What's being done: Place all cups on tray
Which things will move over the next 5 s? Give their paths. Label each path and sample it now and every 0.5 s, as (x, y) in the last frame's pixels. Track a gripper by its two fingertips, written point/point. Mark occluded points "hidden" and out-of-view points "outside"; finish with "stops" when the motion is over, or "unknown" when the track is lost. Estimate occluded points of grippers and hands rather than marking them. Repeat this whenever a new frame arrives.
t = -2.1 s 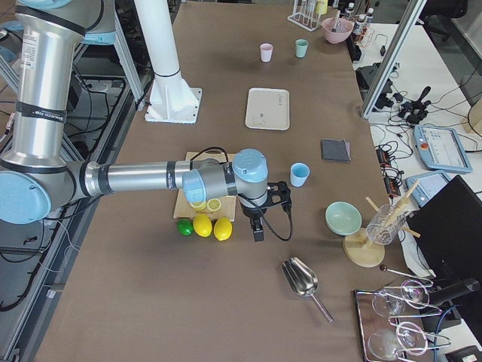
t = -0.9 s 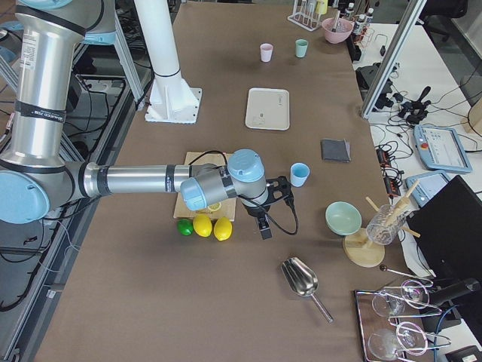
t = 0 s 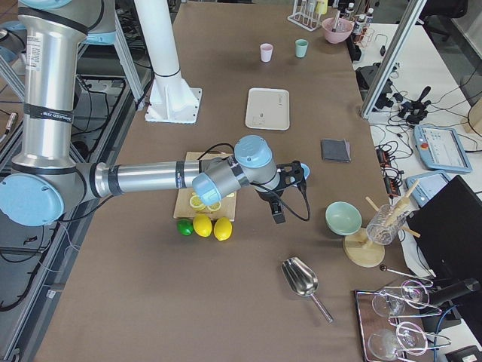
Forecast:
green cup: (301, 48) (301, 48) (301, 48) (301, 48) (301, 48) (302, 48) (304, 49) (303, 53) (293, 74) (288, 82) (283, 90)
robot's left gripper: outside outside (301, 15)/(299, 21) (301, 28)/(299, 35) (301, 33)/(299, 39) (301, 39)/(299, 44) (300, 45)/(300, 45) (303, 46)/(303, 46) (291, 71)/(291, 71) (284, 82)/(284, 82) (281, 85)/(281, 85)
robot's right gripper: (276, 195)/(282, 219) (284, 185)/(288, 208) (287, 177)/(289, 199) stops

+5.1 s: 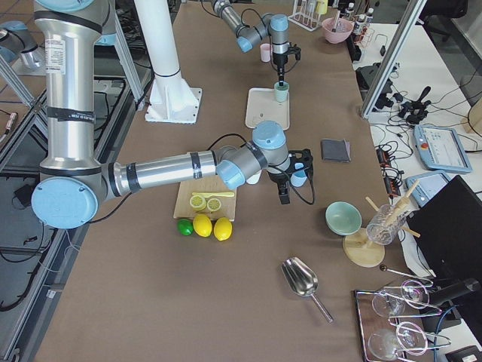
pink cup: (266, 52) (266, 52) (266, 52) (266, 52) (266, 52) (265, 53) (265, 53) (269, 55) (268, 63) (265, 76) (264, 81)
robot's left gripper: (281, 85)/(281, 85) (287, 70)/(286, 76) (287, 45)/(285, 52) (276, 34)/(273, 42) (273, 35)/(269, 42) (272, 40)/(268, 46) (267, 49)/(266, 51) (269, 51)/(269, 51) (271, 57)/(271, 57) (264, 73)/(264, 73) (263, 81)/(263, 82)

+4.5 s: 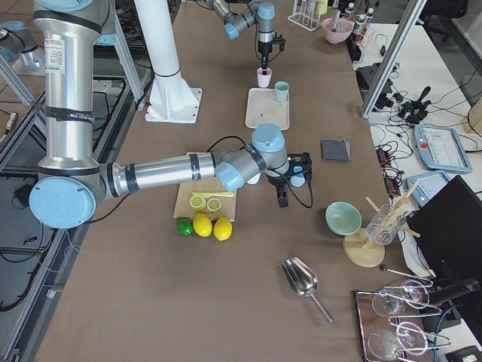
pink cup: (264, 78) (264, 81) (263, 84) (262, 87) (262, 87) (262, 87) (262, 87) hidden hidden hidden hidden
blue cup: (299, 174) (299, 174) (299, 174) (299, 174) (299, 174) (299, 173) (298, 167) (294, 143) (288, 114) (285, 114) (282, 115)
robot's left gripper: (264, 74)/(264, 74) (263, 81)/(263, 82) (270, 67)/(269, 73) (286, 38)/(283, 46) (289, 31)/(286, 40) stops
robot's right gripper: (284, 182)/(286, 204) (284, 182)/(286, 204) (288, 178)/(290, 200) (304, 174)/(306, 195) (304, 165)/(305, 183) (299, 173)/(300, 188) (297, 172)/(297, 178) (297, 150)/(297, 151) (286, 120)/(286, 120) (279, 114)/(279, 115) (286, 107)/(282, 119)

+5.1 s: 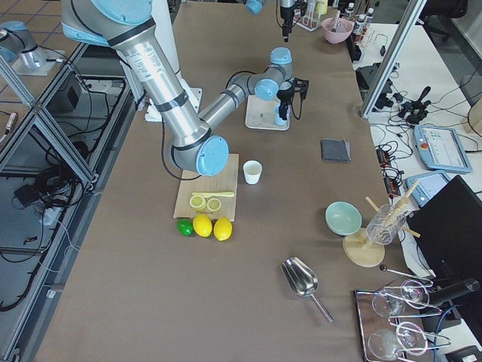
white cup: (252, 172) (252, 172) (252, 172) (252, 172) (255, 167) (259, 159) (259, 134) (260, 113) stops
robot's left gripper: (289, 33)/(285, 41) (288, 33)/(285, 42) (288, 33)/(285, 42) (288, 33)/(285, 42) (288, 33)/(285, 42) (288, 33)/(285, 42) (288, 34)/(285, 42) (288, 34)/(285, 42) (288, 34)/(285, 42) (288, 33)/(284, 42) (290, 21)/(286, 30)
robot's right gripper: (288, 106)/(284, 120) (277, 128)/(276, 144) (260, 156)/(259, 174) (253, 170)/(252, 187) (255, 175)/(255, 185) (258, 166)/(258, 167) (263, 134)/(263, 135) (260, 115)/(260, 115) (263, 108)/(262, 115) (271, 105)/(268, 119) (282, 118)/(283, 132)

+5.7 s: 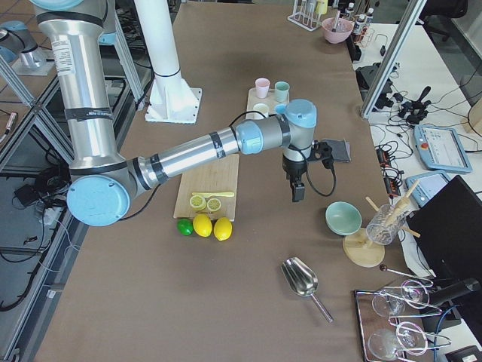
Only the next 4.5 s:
robot's right gripper: (289, 179)/(295, 199) (268, 232)/(274, 259) (266, 224)/(270, 252) (264, 224)/(267, 252) stops

